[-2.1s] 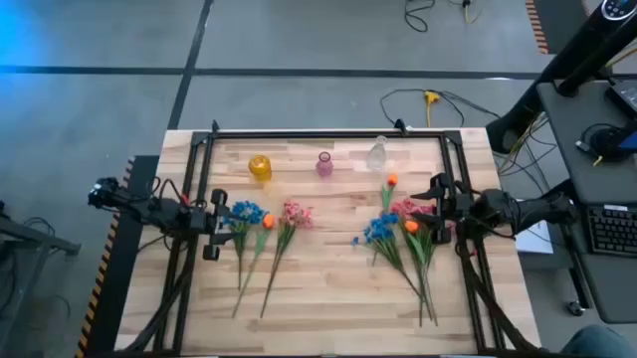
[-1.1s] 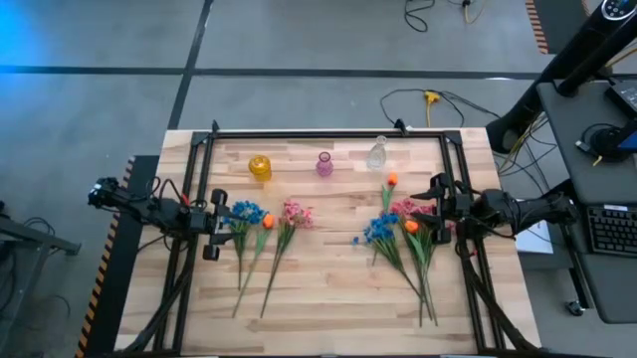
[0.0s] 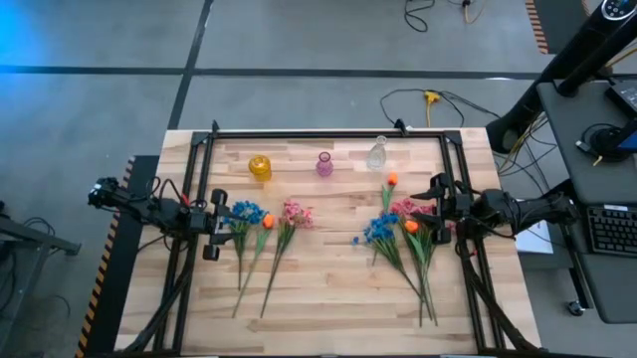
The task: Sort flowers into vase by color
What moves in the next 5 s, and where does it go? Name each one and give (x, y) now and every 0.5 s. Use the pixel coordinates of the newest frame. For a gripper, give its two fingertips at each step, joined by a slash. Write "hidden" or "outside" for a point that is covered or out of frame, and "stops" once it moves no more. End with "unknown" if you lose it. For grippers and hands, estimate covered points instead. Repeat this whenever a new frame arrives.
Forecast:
robot's left gripper: (247, 222)/(246, 233) (247, 222)/(246, 233) (247, 219)/(246, 230) (246, 211)/(244, 222) (246, 215)/(243, 224) (258, 213)/(256, 222) (269, 212)/(272, 222) (266, 224)/(266, 235) (266, 216)/(267, 223) (266, 208)/(267, 215) (267, 230)/(270, 239)
robot's right gripper: (406, 216)/(405, 201) (406, 216)/(405, 201) (406, 215)/(406, 201) (404, 218)/(402, 205) (409, 217)/(406, 203) (395, 205)/(395, 192) (382, 194)/(387, 184) (374, 202)/(382, 193) (369, 223)/(378, 214) (379, 240)/(387, 231) (378, 244)/(390, 230)

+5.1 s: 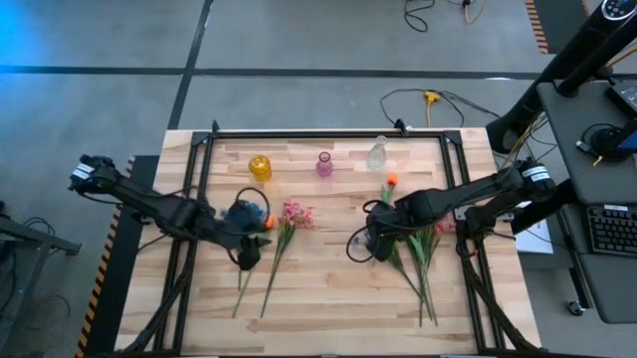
orange tulip: (419, 262) (419, 262) (419, 262) (419, 261) (422, 260) (424, 259) (419, 252) (409, 248) (365, 218) (330, 189) (333, 159)
robot's right gripper: (378, 247)/(391, 233) (406, 260)/(419, 247) (413, 256)/(424, 247) (415, 250)/(424, 242) (416, 248)/(422, 243) (417, 244)/(418, 244) (413, 244)/(413, 244) (397, 235)/(397, 234) (347, 217)/(347, 217) (326, 182)/(326, 182) (334, 131)/(334, 131)

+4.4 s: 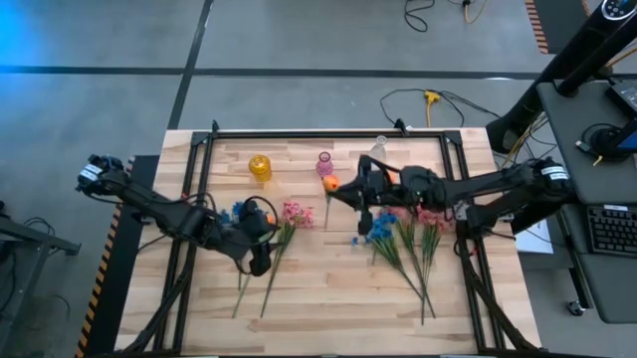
orange tulip: (329, 195) (333, 165) (336, 135) (335, 126) (332, 131) (330, 134) (330, 135) (332, 135) (335, 131) stops
robot's left gripper: (281, 230)/(284, 243) (274, 234)/(276, 248) (274, 234)/(277, 249) (274, 234)/(277, 248) (274, 232)/(277, 247) (273, 232)/(276, 246) (273, 232)/(276, 246) (273, 232)/(276, 246) (273, 231)/(276, 246) (273, 230)/(277, 245) (269, 246)/(274, 258)
robot's right gripper: (328, 190)/(328, 190) (330, 141)/(330, 140) (342, 113)/(342, 113) (339, 118)/(339, 117) (332, 123)/(332, 123) (329, 127)/(329, 127) (329, 128)/(329, 128) (327, 135)/(332, 127) (336, 139)/(344, 128) (351, 146)/(360, 136) (360, 179)/(366, 169)

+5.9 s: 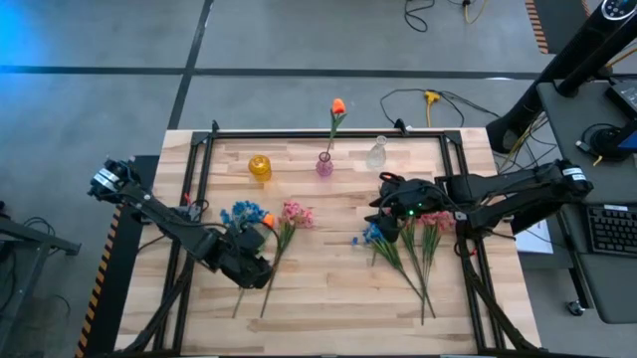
blue flower sprig: (243, 231) (243, 231) (243, 231) (243, 231) (242, 230) (247, 231) (256, 220) (262, 178) (284, 216) (273, 167) (258, 134)
robot's left gripper: (259, 253)/(267, 263) (256, 254)/(265, 263) (239, 252)/(249, 260) (235, 251)/(243, 256) (234, 249)/(240, 253) (236, 251)/(236, 251) (246, 239)/(246, 239) (254, 197)/(254, 197) (278, 221)/(278, 221) (276, 176)/(276, 176) (256, 149)/(256, 149)

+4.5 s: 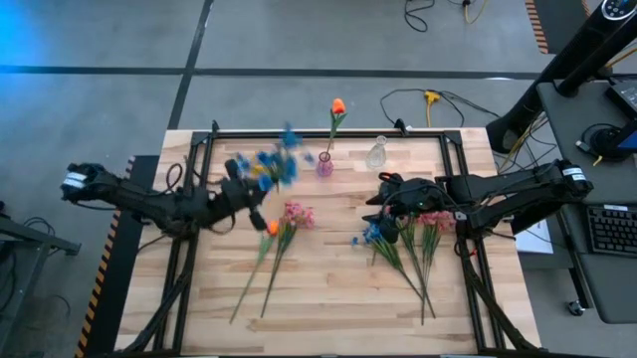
blue flower sprig: (273, 167) (258, 134) (255, 127) (255, 126) (257, 127) (257, 129) (259, 135) stops
robot's left gripper: (276, 176)/(276, 176) (256, 149)/(256, 149) (253, 144)/(253, 144) (253, 143)/(253, 143) (256, 144)/(256, 144) (257, 146)/(259, 146) (254, 144)/(262, 149) (254, 147)/(265, 154) (254, 150)/(265, 157) (254, 161)/(265, 169) (274, 199)/(281, 213)

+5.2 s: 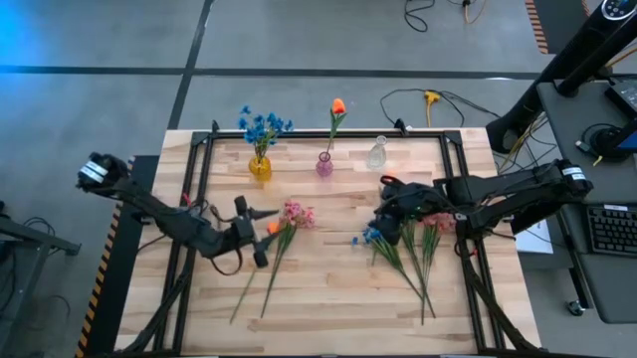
pink flower sprig: (409, 240) (409, 240) (409, 240) (409, 240) (409, 240) (408, 239) (405, 236) (401, 232) (395, 226) (380, 207) (367, 196)
blue flower sprig: (386, 246) (386, 246) (386, 246) (386, 246) (386, 246) (386, 246) (385, 248) (383, 250) (382, 252) (378, 252) (362, 253)
orange tulip: (383, 210) (383, 210) (383, 210) (383, 210) (383, 210) (383, 210) (380, 211) (377, 212) (375, 213) (366, 214) (335, 220)
robot's left gripper: (280, 213)/(286, 229) (259, 228)/(265, 242) (252, 230)/(257, 245) (254, 225)/(259, 240) stops
robot's right gripper: (369, 225)/(374, 214) (392, 239)/(400, 230) (416, 251)/(427, 243) (417, 246)/(428, 239) (406, 252)/(416, 242) (405, 246)/(414, 237) (404, 244)/(409, 239) (406, 240)/(406, 239) (399, 224)/(399, 224) (379, 213)/(379, 213) (371, 203)/(371, 203)

